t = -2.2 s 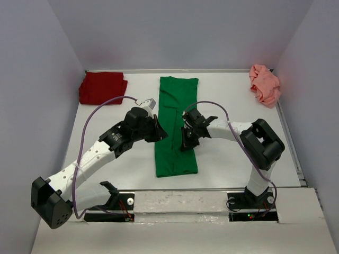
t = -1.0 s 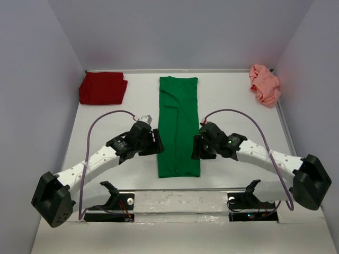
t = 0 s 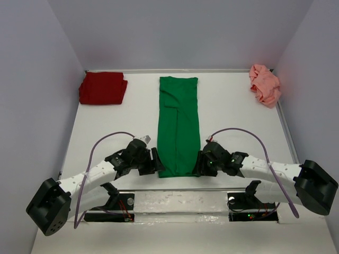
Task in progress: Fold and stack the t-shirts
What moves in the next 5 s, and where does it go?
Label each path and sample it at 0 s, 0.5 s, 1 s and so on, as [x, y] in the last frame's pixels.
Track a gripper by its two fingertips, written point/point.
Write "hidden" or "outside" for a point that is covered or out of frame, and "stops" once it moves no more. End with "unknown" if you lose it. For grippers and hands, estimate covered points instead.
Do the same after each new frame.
green t-shirt: [179, 128] [179, 128] [179, 128] [179, 128] [179, 128] [180, 129] [180, 129] [180, 130] [181, 130] [181, 127] [181, 116]
robot's left gripper: [155, 171]/[165, 169] [159, 174]/[165, 172] [161, 175]/[162, 175] [162, 175]/[162, 175] [163, 175]/[163, 175] [160, 175]/[160, 175] [160, 176]/[160, 176] [161, 177]/[161, 177] [161, 175]/[161, 175] [163, 170]/[163, 170] [170, 142]/[170, 142]
robot's right gripper: [192, 172]/[200, 174] [193, 172]/[201, 173] [192, 171]/[200, 173] [197, 173]/[200, 173] [198, 173]/[198, 173] [202, 173]/[202, 173] [203, 173]/[203, 173] [203, 175]/[203, 175] [208, 173]/[208, 173] [208, 168]/[208, 168] [202, 132]/[202, 132]

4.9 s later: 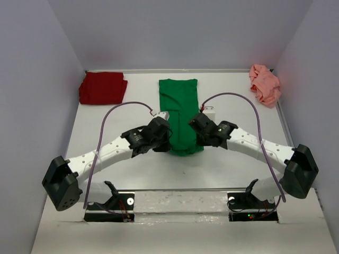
green t-shirt: [181, 117] [181, 111] [181, 111] [181, 111] [181, 111] [182, 108] [182, 108] [182, 108] [182, 108] [181, 111] [181, 118]
robot's left gripper: [170, 147]/[170, 147] [164, 118]/[164, 118] [167, 115]/[167, 115] [166, 115]/[166, 115] [167, 120]/[167, 120] [165, 117]/[166, 117] [153, 106]/[165, 105] [179, 122]/[179, 122] [181, 129]/[181, 129] [181, 133]/[181, 133] [176, 150]/[176, 150]
robot's right gripper: [201, 140]/[201, 140] [199, 113]/[199, 113] [198, 110]/[198, 110] [198, 111]/[198, 111] [200, 114]/[200, 114] [201, 112]/[201, 112] [198, 101]/[205, 100] [200, 115]/[200, 115] [198, 121]/[198, 121] [197, 124]/[197, 124] [196, 136]/[196, 136]

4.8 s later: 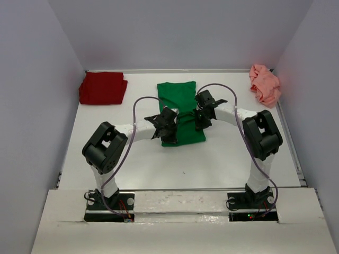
green t-shirt: [180, 114] [182, 125] [182, 132] stops
robot's left gripper: [176, 143]/[176, 143] [175, 161]/[175, 161] [179, 160]/[179, 160] [178, 153]/[178, 153] [167, 142]/[167, 142] [169, 139]/[169, 139] [170, 142]/[170, 142] [172, 140]/[172, 140] [174, 135]/[174, 135] [172, 132]/[172, 132] [170, 130]/[170, 130]
robot's right gripper: [197, 130]/[197, 130] [195, 146]/[195, 146] [198, 153]/[198, 153] [196, 141]/[196, 141] [197, 140]/[197, 140] [198, 136]/[198, 136] [195, 128]/[195, 128] [198, 128]/[198, 128] [201, 121]/[201, 121] [203, 131]/[203, 131] [196, 127]/[196, 127]

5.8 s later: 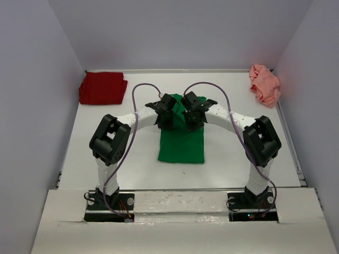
green t-shirt: [183, 130] [183, 129] [183, 129] [184, 127] [184, 127] [185, 126] [186, 124] stops
robot's left gripper: [170, 129]/[170, 129] [168, 131]/[168, 131] [167, 132]/[167, 132] [167, 130]/[167, 130] [168, 127]/[168, 127] [171, 126]/[171, 126] [170, 124]/[170, 124] [165, 125]/[165, 125] [164, 121]/[164, 121] [157, 146]/[165, 145] [164, 153]/[172, 151]
robot's right gripper: [191, 131]/[191, 131] [189, 132]/[189, 132] [190, 131]/[190, 131] [193, 128]/[193, 128] [196, 127]/[196, 127] [202, 127]/[202, 127] [204, 125]/[204, 125] [206, 124]/[206, 124] [211, 116]/[218, 115] [211, 144]/[221, 145] [206, 152]/[214, 153]

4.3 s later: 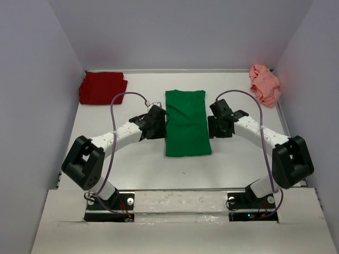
green t-shirt: [187, 124] [187, 124] [187, 124] [187, 124] [187, 124] [187, 124] [187, 124] [187, 124] [186, 125] [185, 127] [184, 133]
robot's left gripper: [157, 136]/[165, 135] [162, 152]/[170, 151] [164, 153]/[172, 152] [166, 152]/[174, 150] [169, 152]/[169, 152] stops
robot's right gripper: [212, 138]/[222, 137] [207, 150]/[216, 151] [205, 152]/[214, 154] [205, 149]/[213, 151] [207, 151]/[216, 153] [206, 152]/[215, 155] [201, 147]/[208, 149] [205, 150]/[212, 152] [203, 150]/[208, 153] [205, 153]/[205, 153] [211, 152]/[211, 152]

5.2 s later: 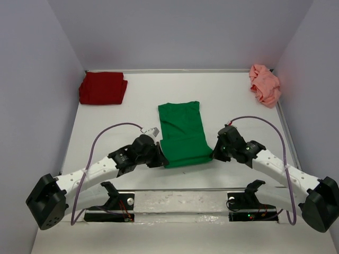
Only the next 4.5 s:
green t-shirt: [183, 135] [184, 144] [184, 137] [182, 122] [182, 117] [180, 116] [178, 117] [176, 117] stops
robot's left gripper: [168, 162]/[168, 162] [167, 174]/[167, 174] [171, 152]/[171, 152] [165, 115]/[165, 115] [169, 110]/[169, 110] [167, 118]/[167, 118] [162, 117]/[162, 117] [155, 120]/[157, 120] [144, 119]/[156, 115] [160, 116]/[160, 116]
robot's right gripper: [211, 156]/[211, 156] [213, 168]/[213, 168] [207, 145]/[207, 145] [200, 107]/[200, 107] [193, 102]/[193, 102] [190, 103]/[190, 103] [187, 99]/[187, 99] [182, 97]/[188, 94] [184, 96]/[191, 93] [191, 87]/[191, 87]

